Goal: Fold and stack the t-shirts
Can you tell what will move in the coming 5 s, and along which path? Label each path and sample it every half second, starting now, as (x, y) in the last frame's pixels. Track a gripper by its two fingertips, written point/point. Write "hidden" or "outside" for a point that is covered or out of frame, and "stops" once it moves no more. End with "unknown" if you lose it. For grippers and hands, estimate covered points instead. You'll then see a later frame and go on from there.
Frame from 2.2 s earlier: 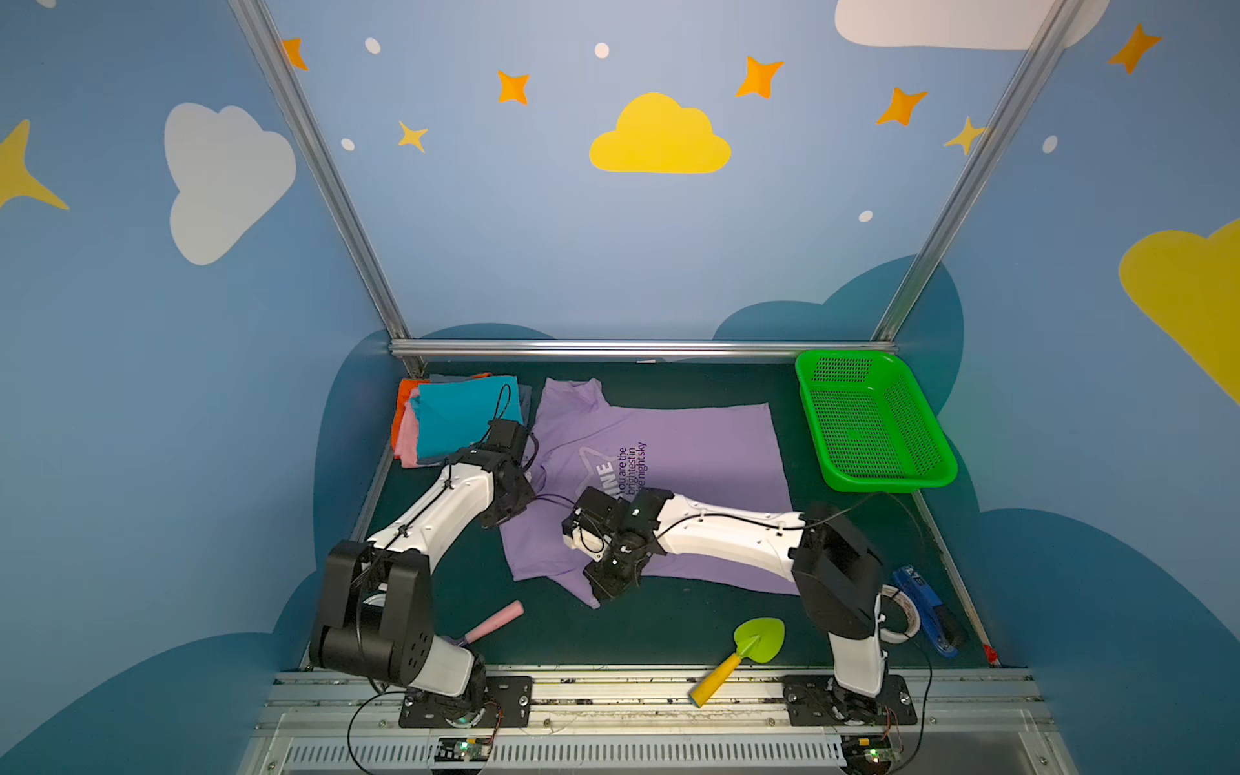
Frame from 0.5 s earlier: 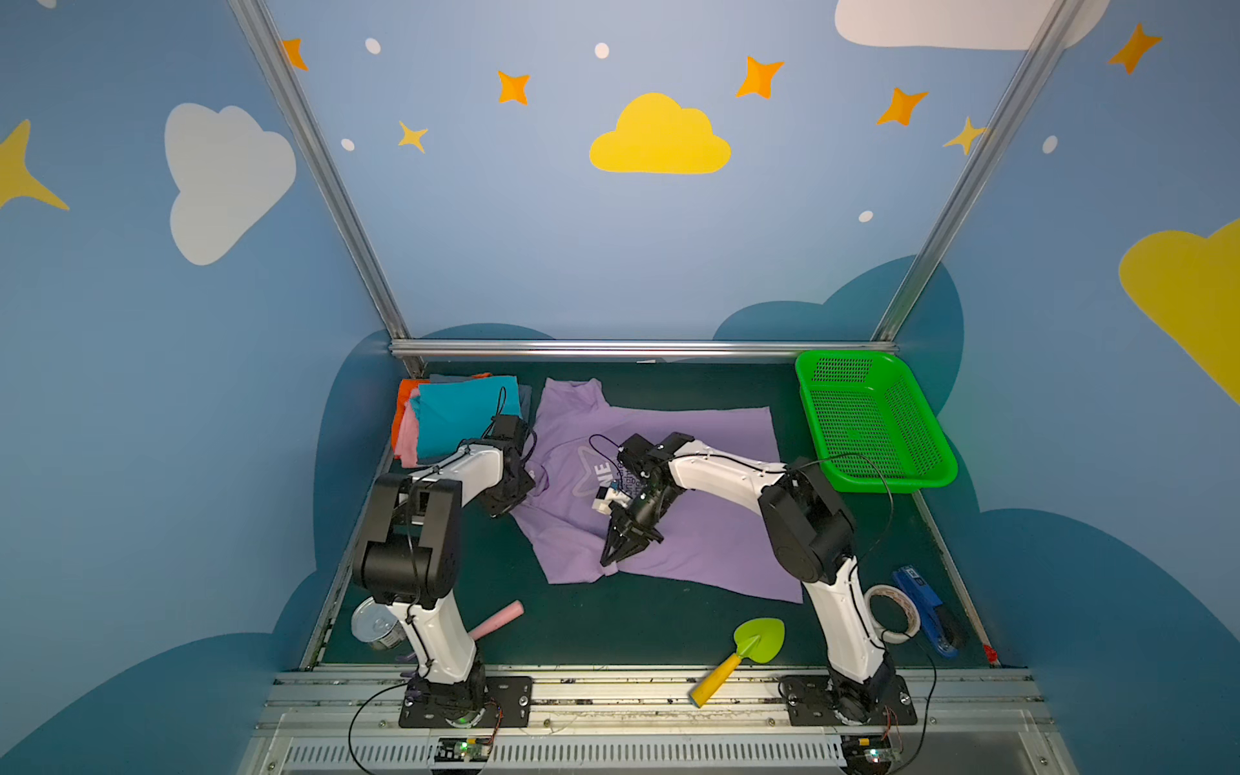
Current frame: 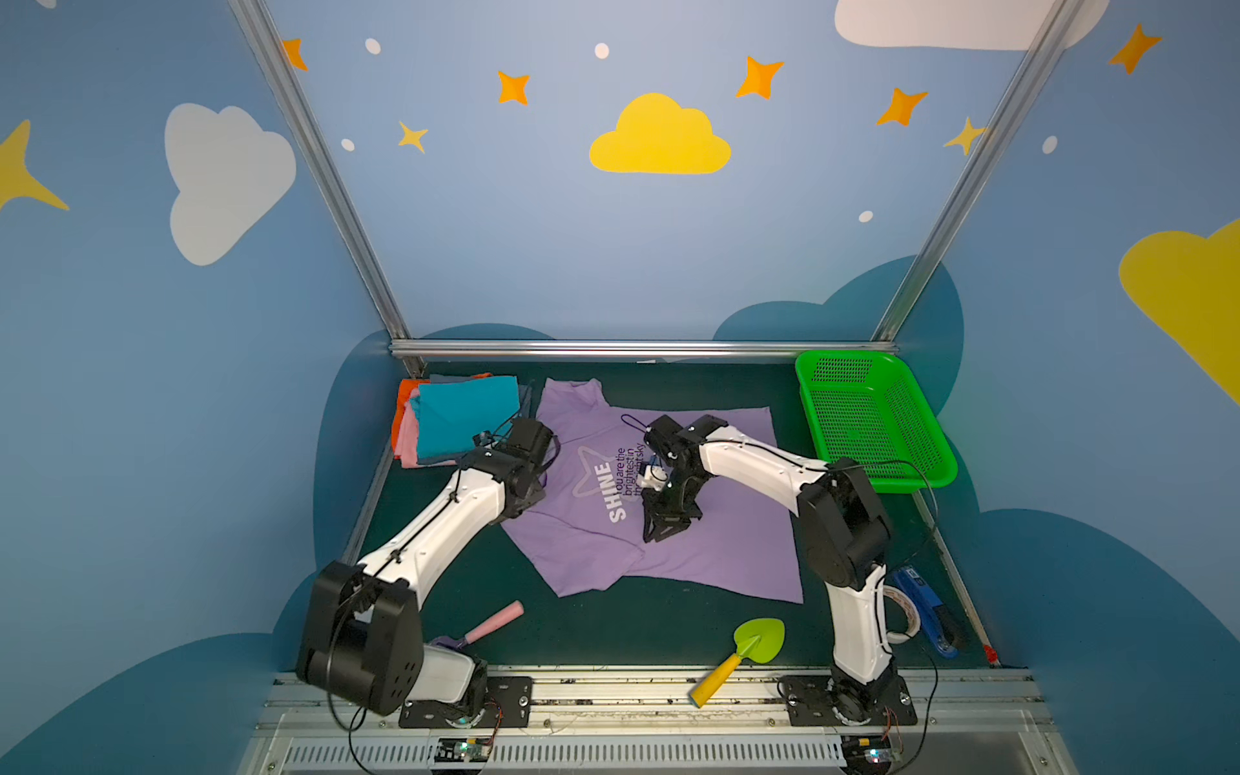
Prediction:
left gripper: (500, 519)/(519, 517) (554, 595)/(585, 593) (545, 590)/(579, 586) (536, 584)/(573, 579) (531, 595)/(570, 591) (545, 604)/(576, 602) (539, 603)/(563, 601) (529, 630)/(546, 630) (530, 589)/(574, 585) (537, 554)/(573, 545) (547, 543)/(580, 535)
right gripper: (647, 541)/(680, 531) (674, 523)/(705, 513) (676, 526)/(707, 516) (677, 529)/(708, 518) (678, 531)/(709, 519) (681, 529)/(712, 519) (684, 527)/(715, 518) (685, 530)/(716, 519) (692, 522)/(720, 513) (703, 491)/(727, 485) (719, 485)/(742, 480)

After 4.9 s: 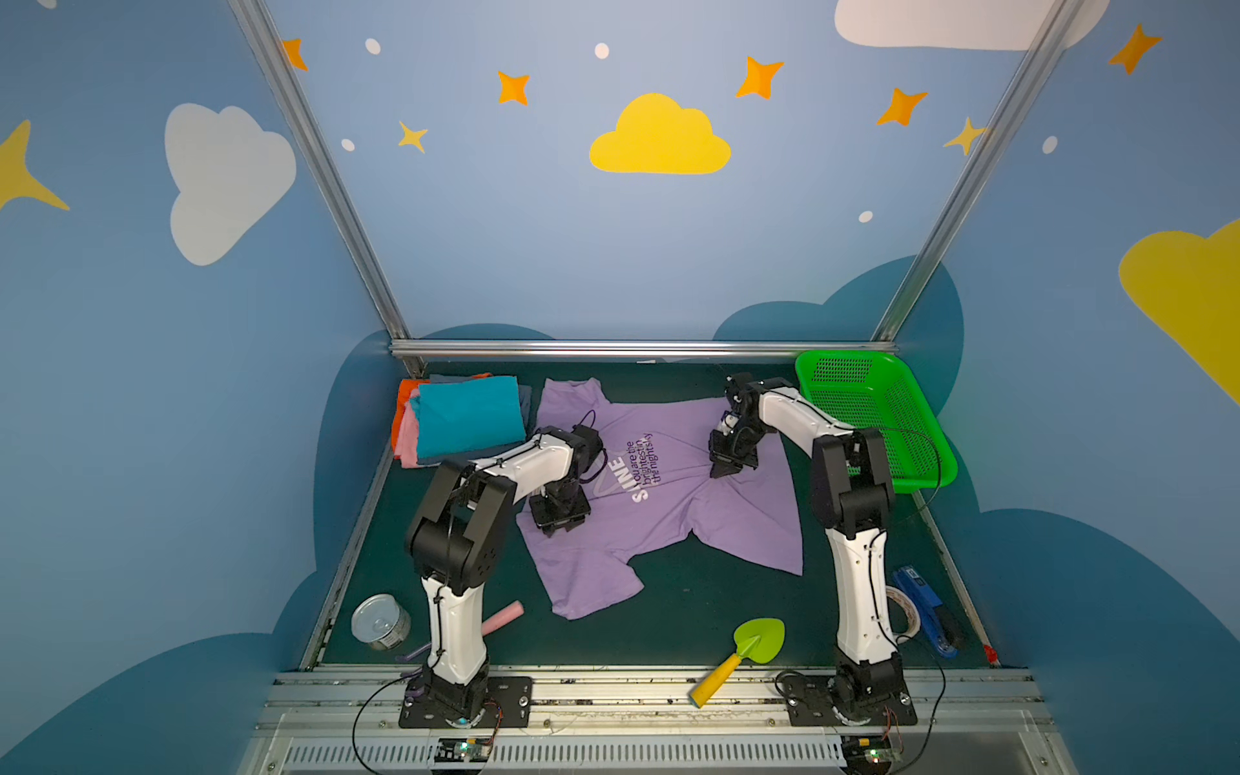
left gripper: (546, 535)/(577, 527) (551, 565)/(588, 557) (552, 596)/(597, 588) (552, 607)/(599, 599) (555, 614)/(601, 606) (559, 618)/(595, 611) (559, 625)/(580, 620) (562, 533)/(609, 527) (566, 463)/(600, 458) (560, 413)/(585, 408) (544, 407)/(569, 399)
right gripper: (713, 477)/(736, 471) (734, 508)/(759, 505) (752, 535)/(779, 535) (766, 533)/(790, 534) (778, 531)/(800, 532) (778, 530)/(799, 532) (787, 528)/(804, 532) (733, 503)/(770, 505) (722, 458)/(755, 457) (724, 422)/(756, 422) (736, 414)/(769, 418)

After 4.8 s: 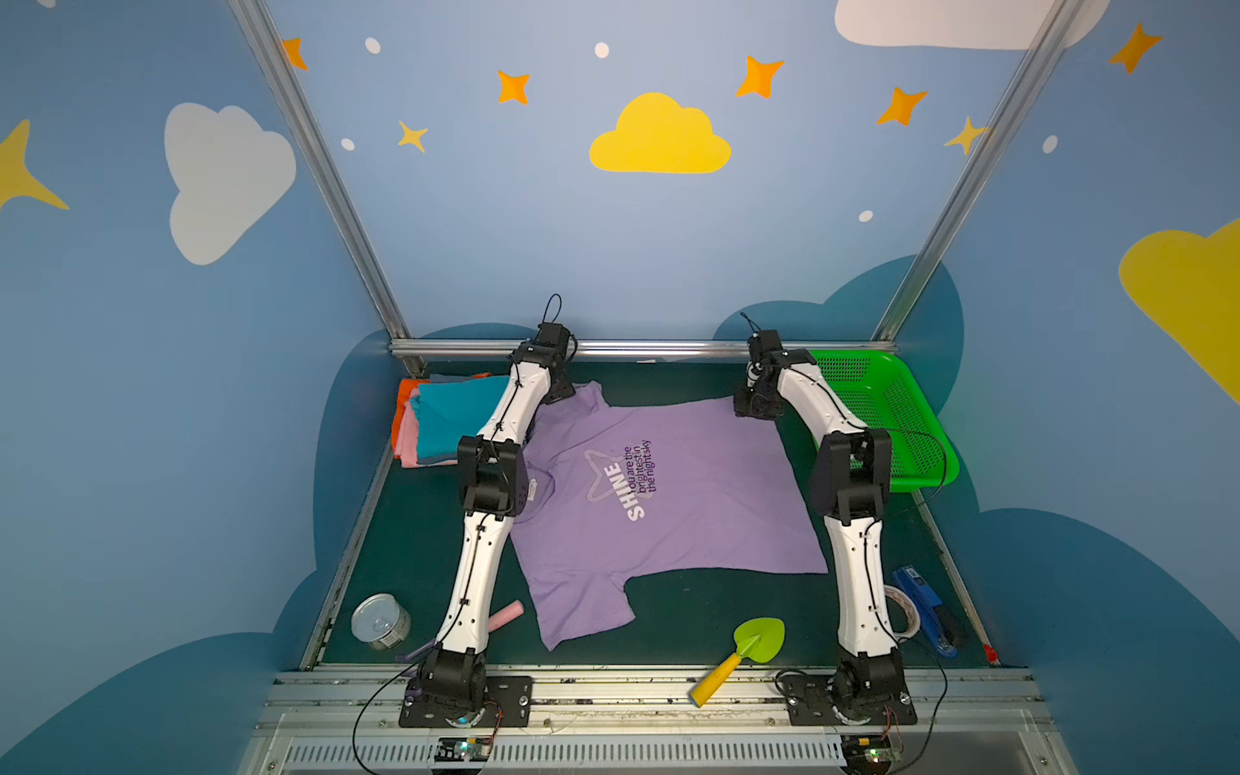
left gripper: (544, 405)/(570, 397) (542, 411)/(568, 403) (535, 410)/(559, 402) (533, 413)/(554, 403) (533, 409)/(544, 403) (524, 405)/(534, 399) (518, 421)/(528, 415) (513, 460)/(528, 454) (514, 470)/(537, 462) (542, 449)/(570, 440) (596, 441)/(623, 437)
right gripper: (738, 415)/(771, 418) (730, 413)/(765, 417) (726, 402)/(756, 410) (734, 401)/(756, 409) (739, 401)/(752, 407) (746, 396)/(757, 402) (755, 405)/(765, 411) (761, 429)/(775, 436) (770, 445)/(789, 456) (774, 445)/(799, 458) (762, 439)/(792, 449)

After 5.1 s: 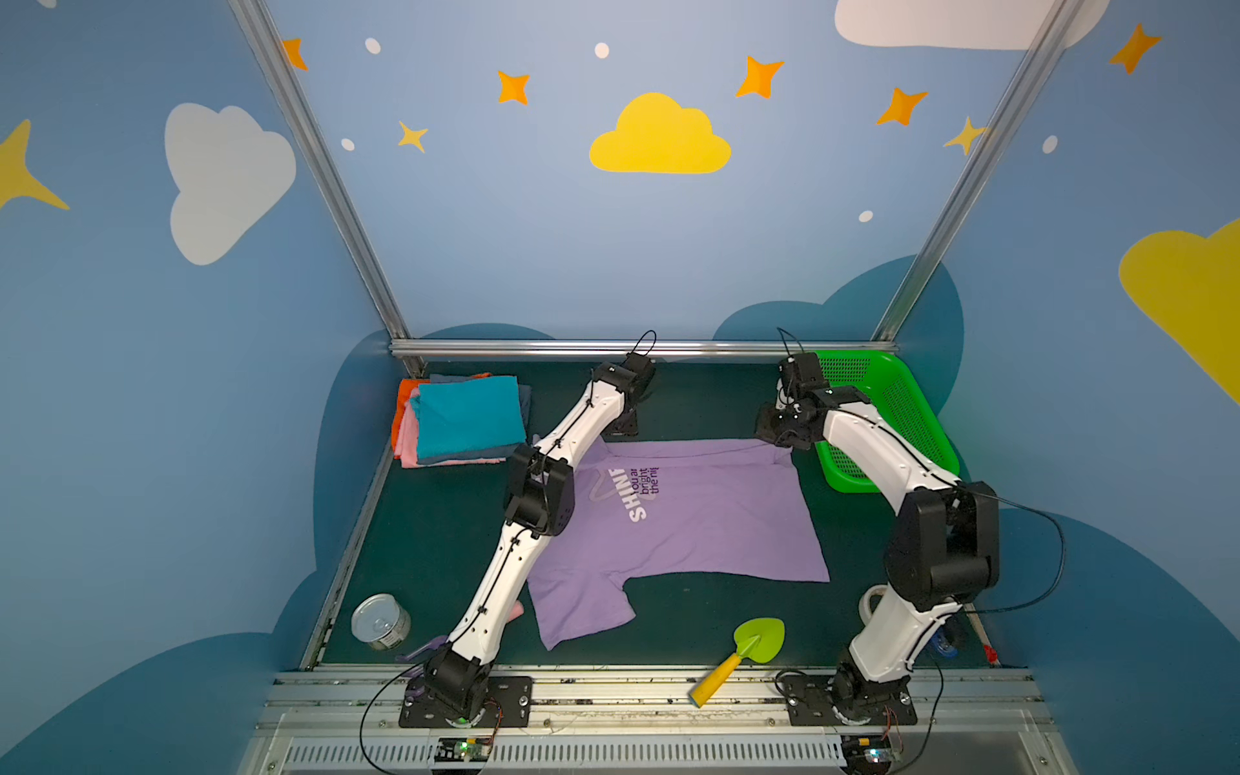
left gripper: (606, 440)/(634, 436) (615, 446)/(640, 439) (629, 465)/(651, 455) (642, 513)/(663, 507) (601, 505)/(631, 500) (557, 475)/(595, 465) (554, 467)/(585, 458) (548, 470)/(570, 463) (534, 508)/(561, 500) (530, 525)/(566, 516) (540, 495)/(573, 487)
right gripper: (759, 438)/(790, 448) (759, 446)/(793, 457) (760, 456)/(794, 468) (764, 467)/(795, 480) (748, 482)/(779, 493) (712, 492)/(743, 499) (699, 490)/(730, 495) (694, 490)/(725, 494) (694, 492)/(725, 495) (685, 487)/(716, 489) (654, 485)/(685, 486)

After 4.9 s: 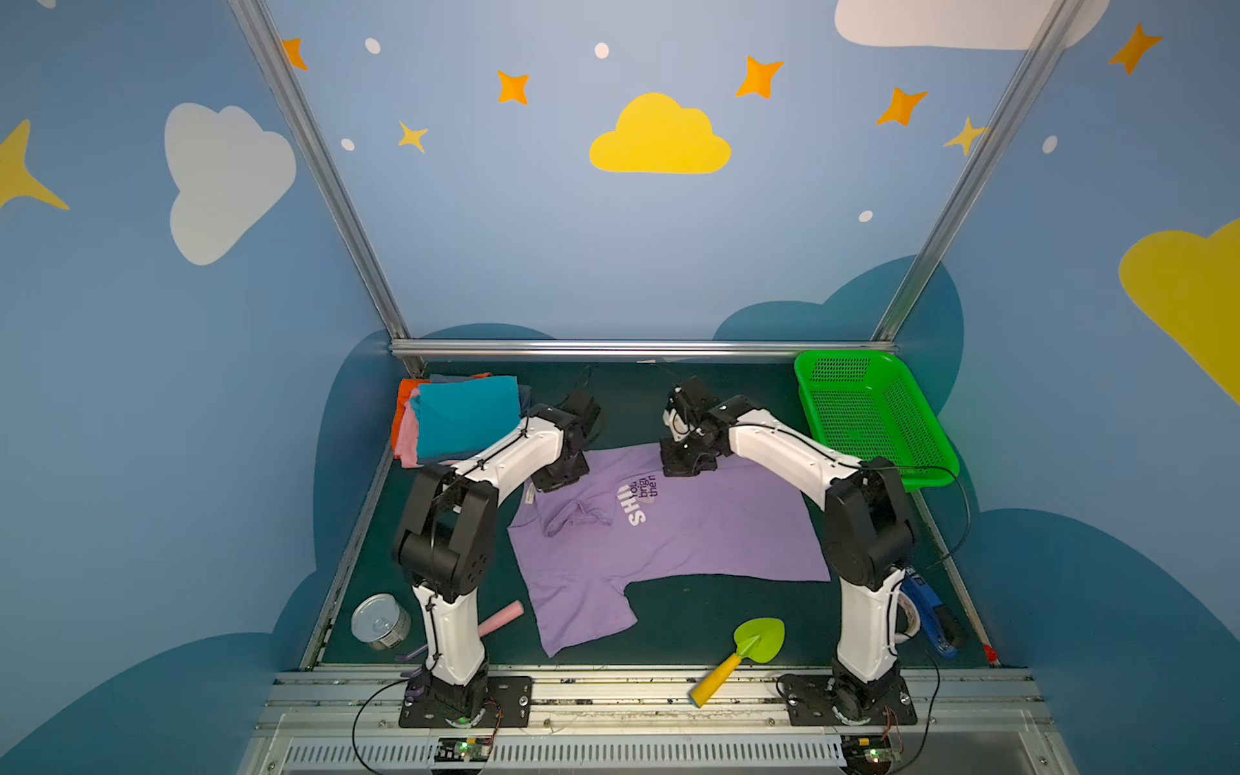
left gripper: (542, 490)/(575, 482) (529, 515)/(562, 504) (529, 516)/(562, 506) (529, 517)/(562, 506) (526, 516)/(559, 504) (526, 505)/(557, 493) (528, 492)/(557, 480) (529, 484)/(557, 473) (529, 484)/(558, 473) (544, 471)/(570, 462) (547, 458)/(574, 450)
right gripper: (666, 473)/(697, 475) (606, 533)/(637, 529) (606, 525)/(639, 525) (621, 527)/(654, 525) (644, 524)/(677, 524) (675, 503)/(707, 504) (707, 478)/(739, 480) (731, 461)/(762, 464) (744, 455)/(773, 460) (746, 464)/(769, 470) (752, 460)/(774, 467)

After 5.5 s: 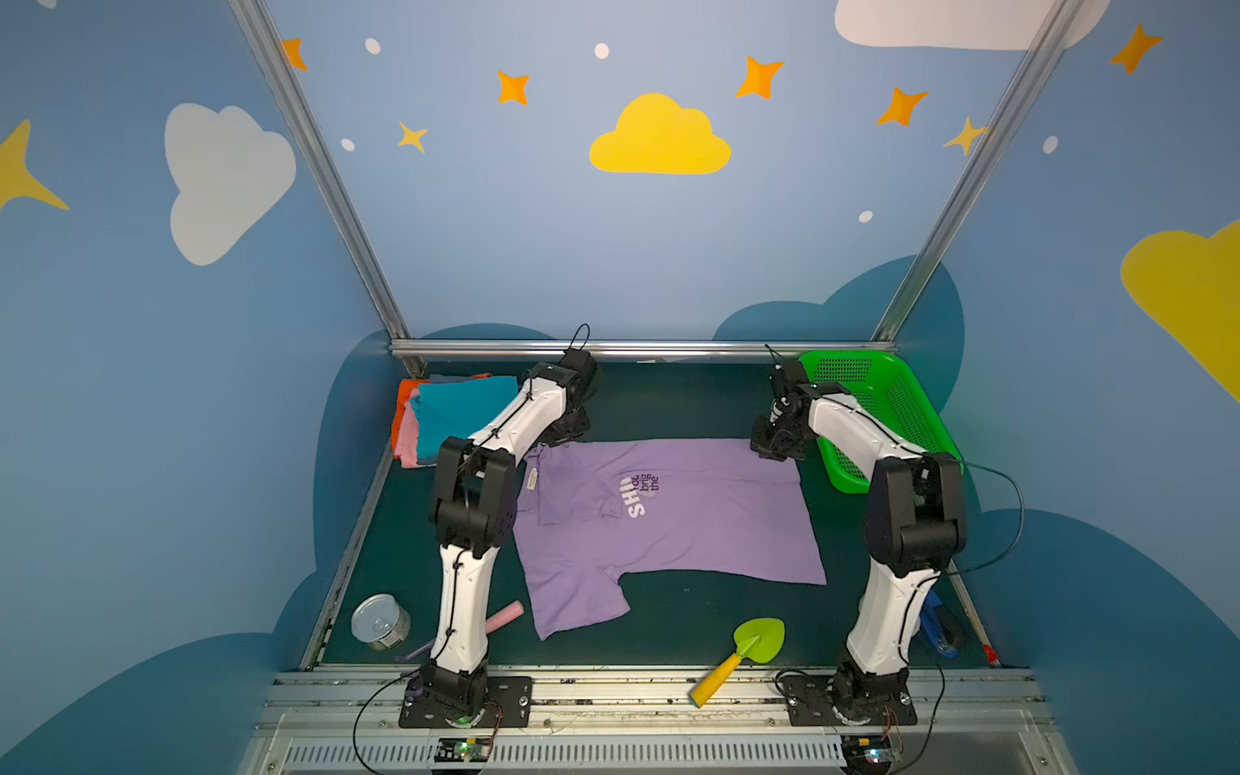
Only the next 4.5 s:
purple t-shirt: (655, 517) (655, 517) (655, 517) (655, 517) (657, 512) (660, 499) (662, 486) stops
left gripper: (548, 448)/(577, 438) (531, 522)/(567, 512) (527, 637)/(570, 630) (546, 645)/(583, 635) (539, 597)/(556, 593) (527, 553)/(544, 549) (522, 512)/(541, 507) (521, 504)/(547, 496) (515, 494)/(544, 485) (512, 488)/(542, 479)
right gripper: (756, 451)/(781, 459) (759, 505)/(792, 516) (781, 572)/(814, 589) (785, 568)/(818, 589) (790, 568)/(814, 585) (792, 537)/(805, 548) (788, 496)/(802, 506) (767, 485)/(789, 494) (732, 477)/(759, 486) (711, 473)/(742, 480)

